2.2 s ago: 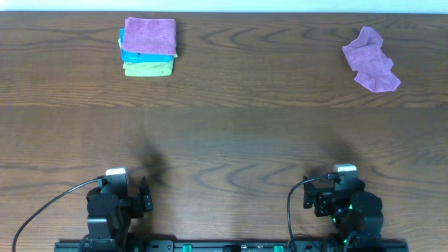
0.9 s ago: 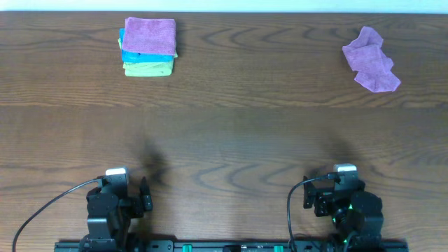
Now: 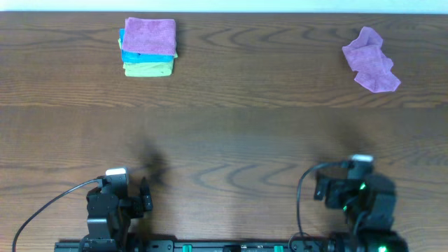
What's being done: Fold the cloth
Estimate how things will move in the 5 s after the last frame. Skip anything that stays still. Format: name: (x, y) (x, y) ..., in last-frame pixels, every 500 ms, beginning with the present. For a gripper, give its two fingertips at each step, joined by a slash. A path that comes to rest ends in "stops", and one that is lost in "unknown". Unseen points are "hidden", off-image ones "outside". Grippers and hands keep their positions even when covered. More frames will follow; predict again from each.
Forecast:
purple cloth: (371, 62) (371, 62) (371, 62) (371, 62) (371, 62) (369, 61) (363, 66) (334, 81) (291, 113) (258, 137) (254, 111)
robot's right gripper: (318, 172)/(355, 175) (352, 116)/(391, 126) (374, 66)/(410, 80) (372, 49)/(404, 60) (365, 55)/(391, 64) (371, 65)/(372, 66) (373, 59)/(373, 59) (337, 77)/(337, 77) (300, 109)/(300, 109) (262, 143)/(262, 143) (252, 112)/(252, 112)

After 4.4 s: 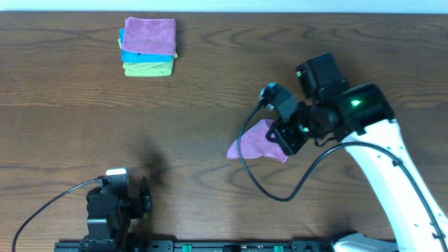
purple cloth: (259, 142) (255, 116) (251, 90) (287, 76) (299, 71) (299, 71) (299, 71) (299, 71) (298, 74) (298, 93) (311, 120)
robot's left gripper: (109, 182)/(144, 180) (109, 182)/(144, 180) (109, 182)/(144, 180) (109, 182)/(144, 180) (109, 182)/(144, 179) (109, 182)/(144, 179) (110, 181)/(145, 179) (110, 181)/(145, 179) (110, 181)/(145, 179) (114, 178)/(149, 178) (124, 174)/(157, 174)
robot's right gripper: (266, 138)/(266, 138) (251, 126)/(251, 126) (264, 69)/(264, 69) (324, 56)/(345, 51) (300, 78)/(332, 74) (265, 98)/(290, 99) (265, 103)/(289, 105) (275, 101)/(290, 102) (287, 106)/(287, 106) (313, 123)/(313, 123) (311, 158)/(339, 162)

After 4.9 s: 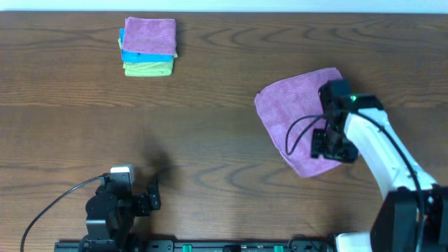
purple cloth: (311, 120) (311, 120) (311, 120) (311, 120) (311, 120) (311, 120) (306, 122) (297, 124) (286, 127) (274, 132) (274, 132)
robot's left gripper: (123, 176)/(157, 176) (136, 172)/(167, 175) (144, 163)/(173, 162) (166, 144)/(192, 137) (172, 143)/(196, 135) (172, 143)/(197, 135) (172, 143)/(197, 135) (172, 143)/(197, 135) (172, 143)/(197, 135) (172, 142)/(197, 135) (174, 137)/(198, 131)
robot's right gripper: (316, 156)/(338, 159) (306, 142)/(337, 143) (327, 128)/(356, 135) (323, 138)/(347, 145) (290, 158)/(312, 159) (291, 164)/(311, 165) (290, 169)/(301, 169) (275, 155)/(275, 155) (231, 158)/(231, 158) (212, 161)/(224, 157) (241, 138)/(257, 134)

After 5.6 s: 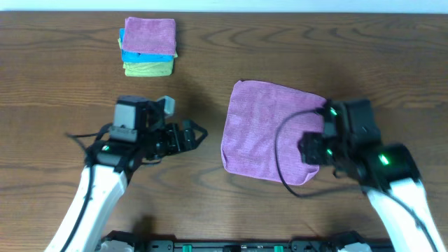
purple cloth: (274, 132) (274, 132) (274, 132) (275, 132) (275, 132) (272, 134) (269, 137) (267, 137) (257, 134) (247, 130) (243, 122)
robot's left gripper: (183, 139)/(207, 133) (196, 153)/(219, 146) (212, 158)/(234, 150) (223, 161)/(243, 153) (232, 162)/(233, 162) (226, 167)/(226, 166) (223, 169)/(224, 169) (223, 172)/(224, 172) (204, 168)/(205, 168) (202, 168)/(202, 168) (199, 134)/(199, 134)
robot's right gripper: (300, 145)/(319, 146) (307, 175)/(326, 183) (306, 175)/(324, 184) (306, 175)/(324, 184) (304, 177)/(325, 187) (298, 180)/(317, 193) (301, 177)/(315, 191) (302, 174)/(309, 180) (297, 166)/(297, 166) (289, 168)/(289, 168) (293, 129)/(293, 129)

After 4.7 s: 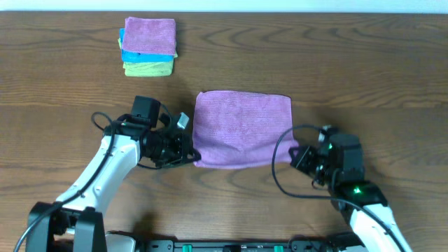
purple cloth: (243, 129) (243, 116) (242, 112) (243, 110) stops
robot's left gripper: (199, 156)/(200, 156) (199, 115)/(199, 115) (199, 104)/(199, 104) (200, 96)/(200, 96) (199, 90)/(200, 90) (195, 89)/(196, 89) (185, 89)/(198, 84) (191, 74)/(194, 72) (213, 96)/(215, 96) (207, 103)/(209, 103) (208, 104)/(209, 103)
robot's right gripper: (291, 148)/(291, 148) (290, 122)/(290, 122) (287, 99)/(287, 99) (287, 98)/(287, 98) (287, 100)/(287, 100) (284, 99)/(288, 100) (282, 97)/(295, 100) (286, 95)/(305, 100) (285, 102)/(302, 114) (282, 111)/(296, 125) (277, 109)/(290, 124)

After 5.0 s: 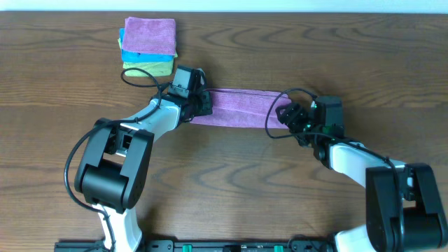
purple cloth: (240, 109) (239, 109) (239, 106) (234, 103) (224, 101) (218, 100) (217, 102) (213, 102) (212, 102) stops
robot's left gripper: (208, 104)/(209, 103) (208, 104)/(209, 104) (208, 104)/(208, 104) (208, 103)/(208, 103) (208, 102)/(208, 102) (206, 101)/(206, 101) (184, 84)/(185, 84) (170, 79)/(171, 79) (164, 78)/(166, 78) (157, 77)/(161, 76) (147, 76)/(161, 72)
robot's right gripper: (277, 109)/(290, 124) (272, 105)/(281, 115) (276, 100)/(276, 100) (263, 93)/(263, 93) (236, 81)/(236, 81) (228, 86)/(228, 86) (225, 91)/(225, 91) (208, 93)/(208, 93) (201, 100)/(209, 99) (190, 110)/(199, 108) (188, 108)/(200, 106)

